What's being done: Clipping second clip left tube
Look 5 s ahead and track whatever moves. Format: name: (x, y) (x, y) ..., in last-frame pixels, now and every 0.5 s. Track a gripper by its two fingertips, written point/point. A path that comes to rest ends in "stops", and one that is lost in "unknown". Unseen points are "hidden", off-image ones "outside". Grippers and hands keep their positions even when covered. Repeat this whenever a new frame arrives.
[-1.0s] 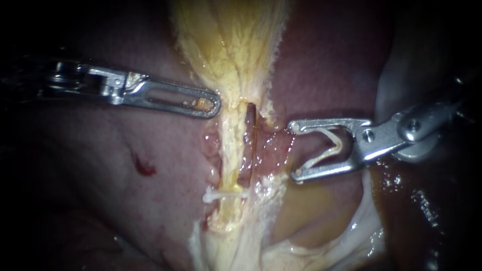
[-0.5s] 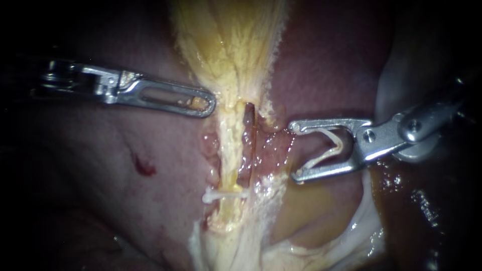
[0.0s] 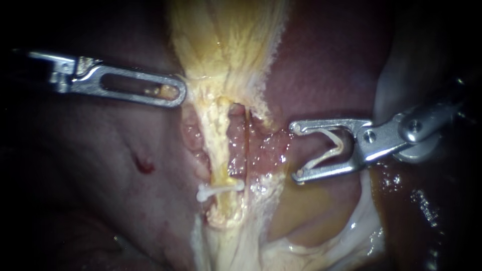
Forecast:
open white surgical clip: (320, 150) (317, 153) (264, 174) (254, 178) (254, 179) (242, 184) (227, 189) (212, 195) (209, 203) (206, 211) (205, 216)
closed white surgical clip: (220, 190) (217, 189) (217, 189) (217, 189) (217, 189) (214, 191) (211, 193) (208, 196) (206, 202) (204, 208) (203, 212)
yellow gallbladder with duct: (224, 75) (223, 74) (223, 74) (223, 74) (223, 74) (222, 75) (221, 76) (220, 77) (220, 79) stops
right gripper: (291, 127)/(293, 178) (287, 129)/(290, 181) (236, 152)/(236, 200) (229, 160)/(228, 203) (229, 162)/(229, 203) (215, 167)/(217, 208) (197, 173)/(201, 213) (179, 180)/(185, 218) (176, 189)/(185, 227) (173, 197)/(184, 236) (172, 202)/(184, 241)

